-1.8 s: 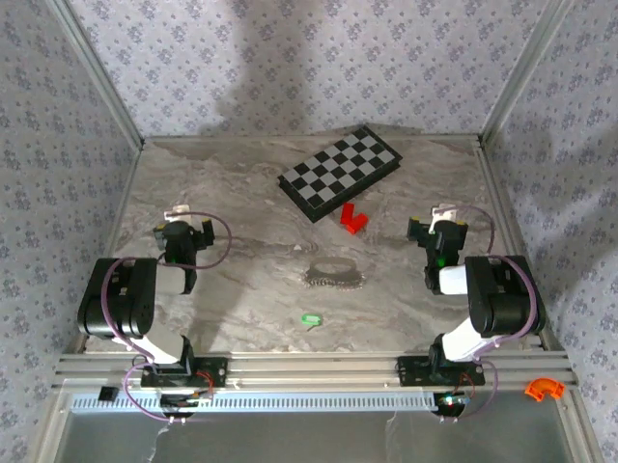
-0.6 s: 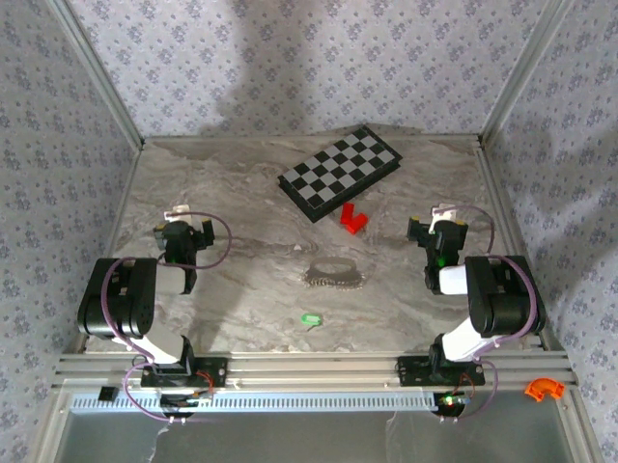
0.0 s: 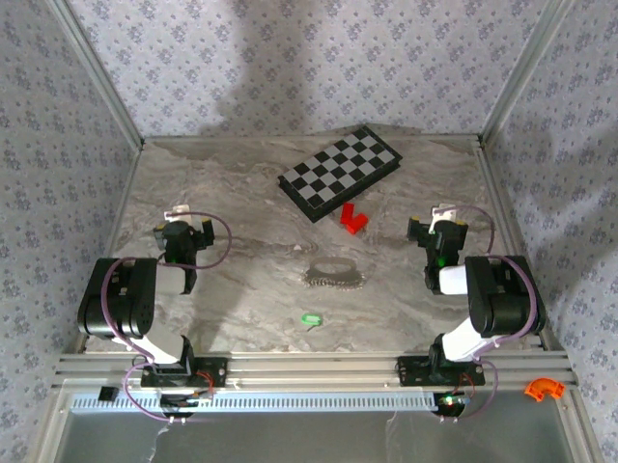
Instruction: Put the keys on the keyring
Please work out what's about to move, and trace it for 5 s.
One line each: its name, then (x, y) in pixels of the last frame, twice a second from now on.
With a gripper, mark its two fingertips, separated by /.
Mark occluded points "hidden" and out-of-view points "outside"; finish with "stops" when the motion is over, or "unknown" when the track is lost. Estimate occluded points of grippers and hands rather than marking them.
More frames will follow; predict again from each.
robot's left gripper: (167, 227)/(201, 221) (167, 227)/(200, 221) (167, 227)/(201, 221) (167, 227)/(201, 221) (170, 211)/(206, 207) (237, 240)/(268, 241) (275, 262)/(299, 266) (273, 262)/(293, 266) (285, 259)/(302, 263) (295, 260)/(309, 265) (298, 266)/(310, 271)
robot's right gripper: (419, 219)/(453, 223) (419, 219)/(453, 223) (419, 219)/(453, 223) (419, 218)/(453, 223) (403, 209)/(440, 210) (370, 231)/(405, 233) (346, 270)/(377, 266) (340, 276)/(368, 270) (345, 280)/(374, 276) (349, 278)/(378, 275) (350, 271)/(378, 269)

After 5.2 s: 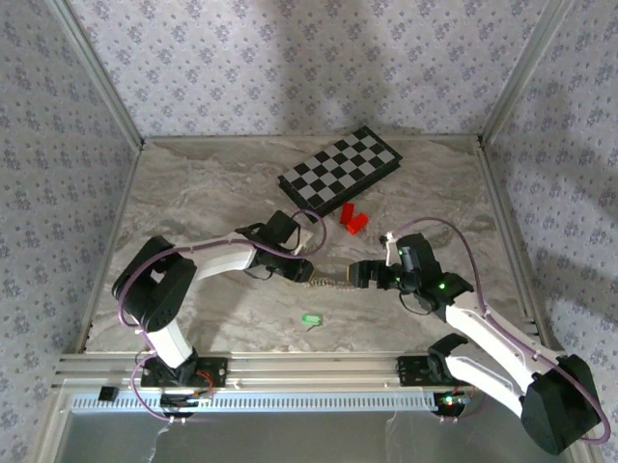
metal keyring plate with small rings: (333, 273) (333, 273) (333, 273) (334, 273) (334, 273) (336, 276) (314, 269) (333, 278) (338, 295) (332, 298) (329, 302)
robot's left gripper: (297, 269)/(308, 274) (300, 270)/(307, 273) (303, 270)/(306, 272) (302, 272)/(305, 274) (302, 272)/(304, 273) (309, 270)/(309, 270) (316, 257)/(316, 257) (317, 260)/(317, 260) (323, 279)/(323, 279) stops
robot's right gripper: (351, 270)/(378, 269) (352, 268)/(379, 268) (355, 266)/(381, 266) (360, 262)/(387, 263) (364, 260)/(391, 261) (372, 247)/(396, 247) (368, 247)/(387, 236) (349, 280)/(355, 255) (344, 295)/(347, 270) (335, 291)/(337, 275) (329, 286)/(331, 277)

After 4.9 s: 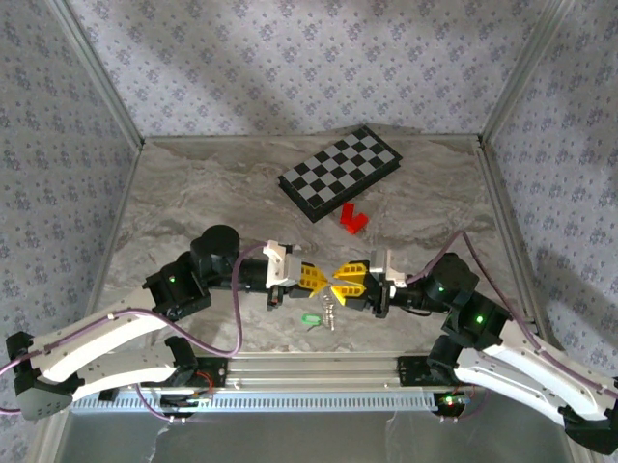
metal keyring plate with small rings: (328, 303) (333, 300) (330, 291) (332, 289) (333, 288) (335, 288) (330, 282) (327, 286) (323, 290) (326, 294) (328, 297)
robot's left gripper: (326, 281)/(326, 281) (326, 280)/(326, 281) (314, 273)/(315, 287) (319, 276)/(319, 291) (314, 277)/(314, 299) (324, 273)/(324, 302) (325, 270)/(325, 298) (319, 262)/(321, 281) (326, 269)/(327, 274) (325, 270)/(325, 270) (322, 277)/(322, 277)
robot's right gripper: (330, 287)/(332, 276) (328, 284)/(328, 283) (335, 278)/(335, 278) (329, 268)/(329, 268) (333, 268)/(333, 268) (334, 269)/(334, 269) (334, 269)/(334, 269) (333, 271)/(333, 270) (332, 272)/(332, 272) (332, 282)/(334, 266) (326, 287)/(330, 274)

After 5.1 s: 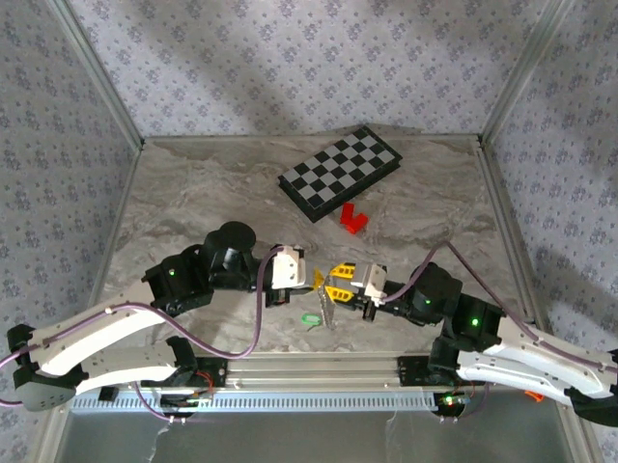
metal keyring plate with small rings: (326, 302) (320, 295) (313, 299) (318, 301) (330, 297) (327, 296) (327, 306) stops
robot's left gripper: (321, 279)/(321, 279) (320, 280)/(320, 281) (319, 282)/(319, 282) (317, 281)/(317, 282) (312, 272)/(314, 290) (322, 276)/(322, 293) (329, 280)/(328, 292) (331, 281)/(330, 291) stops
robot's right gripper: (326, 287)/(330, 274) (325, 286)/(327, 278) (322, 288)/(325, 279) (321, 284)/(321, 283) (332, 288)/(332, 288) stops

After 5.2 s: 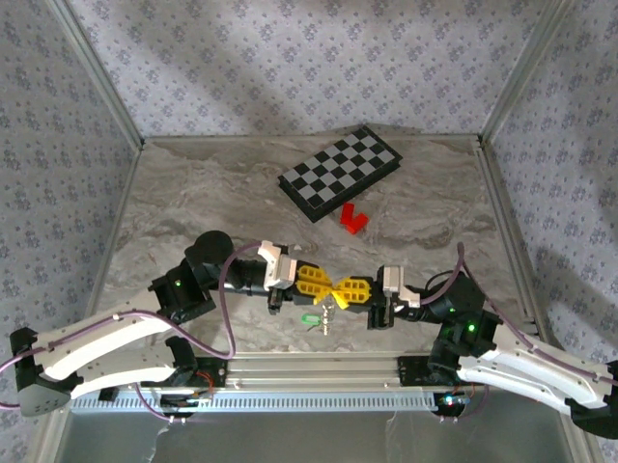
robot's left gripper: (332, 283)/(332, 288) (330, 284)/(330, 284) (325, 287)/(325, 287) (324, 284)/(325, 286) (322, 275)/(322, 286) (323, 279)/(323, 286) (326, 285)/(326, 285) (327, 280)/(327, 285) (326, 278)/(326, 288) (326, 279)/(327, 287) (328, 284)/(328, 284)

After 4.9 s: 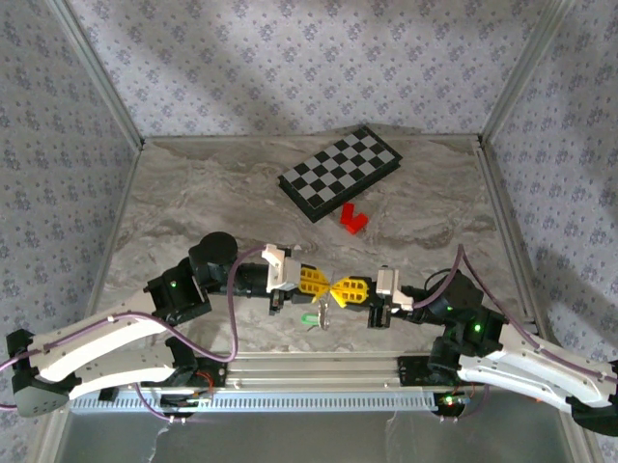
metal keyring plate with small rings: (325, 302) (325, 304) (321, 297) (309, 298) (299, 299) (296, 299) (295, 299) (293, 300) stops
key with green tag: (312, 321) (312, 321) (312, 321) (312, 321) (312, 321) (312, 321) (312, 321) (312, 321) (313, 319) (317, 314) (317, 299)
robot's left gripper: (328, 282)/(328, 285) (328, 284)/(328, 284) (324, 276)/(324, 276) (308, 279)/(308, 280) (297, 284)/(297, 284) (292, 285)/(292, 285) (290, 286)/(290, 286) stops
robot's right gripper: (330, 290)/(330, 290) (331, 296)/(333, 282) (337, 301)/(348, 269) (336, 298)/(352, 286) (330, 309)/(343, 303) (320, 315)/(330, 311) (319, 320)/(326, 317) (320, 322)/(325, 320) (320, 322)/(322, 321) (319, 314)/(320, 314) (321, 292)/(321, 292)

